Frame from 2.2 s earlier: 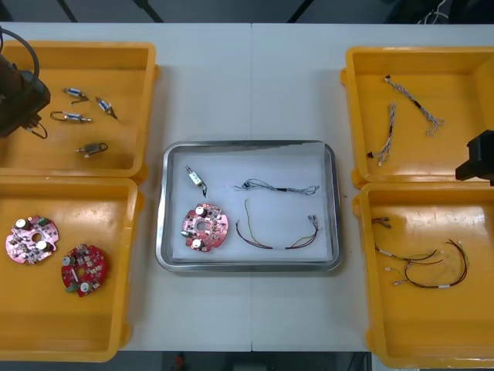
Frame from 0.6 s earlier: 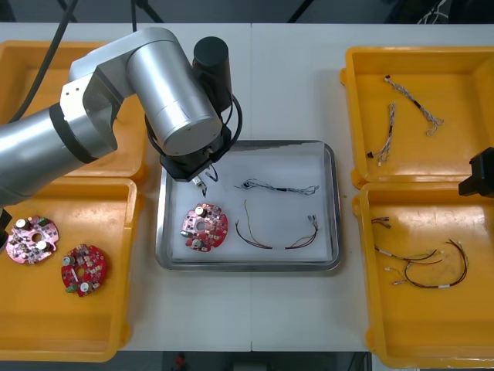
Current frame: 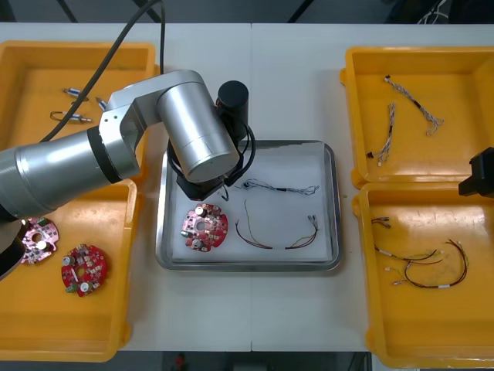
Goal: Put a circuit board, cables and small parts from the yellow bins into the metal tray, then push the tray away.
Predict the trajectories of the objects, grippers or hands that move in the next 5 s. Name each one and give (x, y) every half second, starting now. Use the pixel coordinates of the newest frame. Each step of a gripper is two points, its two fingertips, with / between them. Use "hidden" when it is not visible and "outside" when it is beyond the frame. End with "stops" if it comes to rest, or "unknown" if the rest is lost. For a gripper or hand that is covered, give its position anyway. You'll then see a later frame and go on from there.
left gripper: (213, 180)/(222, 174) (216, 179)/(225, 173) (216, 183)/(230, 174) (187, 160)/(211, 139) (109, 131)/(142, 110) (38, 135)/(68, 117) (0, 162)/(14, 143) (0, 197)/(11, 179) (0, 217)/(22, 200) (0, 213)/(15, 196) (0, 213)/(15, 196)
right gripper: (461, 192)/(492, 199) (461, 192)/(492, 199) (461, 192)/(492, 199) (461, 192)/(492, 199) (448, 190)/(482, 196) (399, 198)/(430, 205) (329, 217)/(355, 226) (277, 239)/(294, 257) (255, 246)/(261, 272) (249, 252)/(250, 277) (249, 258)/(250, 275)

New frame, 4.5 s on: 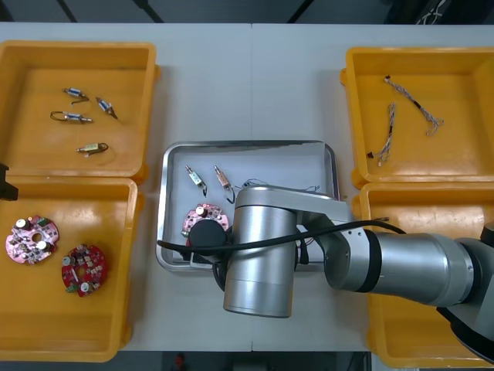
small copper-toned cylindrical part with wire: (224, 180) (226, 180) (229, 179) (230, 165) (230, 142) (230, 118) (232, 82) (232, 53) (232, 51) (232, 49) hidden
metal tray: (249, 206) (250, 207) (251, 208) (252, 192) (252, 164) (252, 137) (252, 99) (252, 68) stops
small silver cylindrical part with wire: (196, 179) (199, 178) (201, 176) (203, 162) (203, 138) (204, 115) (206, 78) (208, 49) stops
round red circuit board: (205, 227) (206, 226) (207, 225) (208, 209) (209, 183) (211, 157) (213, 117) (213, 85) stops
grey twisted cable: (277, 188) (279, 189) (282, 191) (282, 176) (281, 150) (279, 124) (279, 87) (278, 59) (277, 57) (277, 56) hidden
red, black and yellow cable: (277, 235) (278, 236) (279, 237) (279, 221) (278, 194) (278, 167) (276, 128) (275, 94) (274, 92) (274, 90) hidden
right gripper: (249, 252)/(250, 277) (249, 258)/(250, 275) (250, 265)/(251, 274) (251, 249)/(251, 255) (251, 218)/(251, 225) (252, 188)/(252, 194) (252, 147)/(252, 153) (252, 111)/(252, 117) (253, 106)/(252, 120) (257, 104)/(254, 125) (276, 104)/(272, 131)

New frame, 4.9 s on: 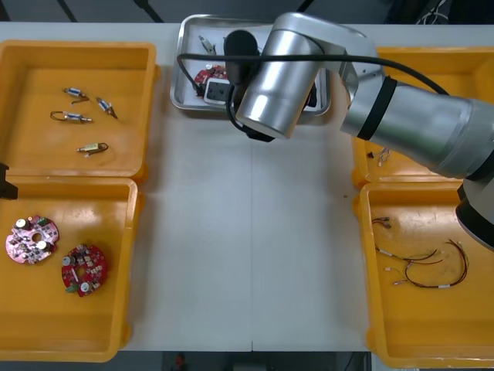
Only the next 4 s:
right gripper: (262, 104)/(258, 131) (335, 104)/(330, 130) (409, 103)/(403, 128) (470, 114)/(455, 140) outside outside outside outside (488, 193)/(492, 201)

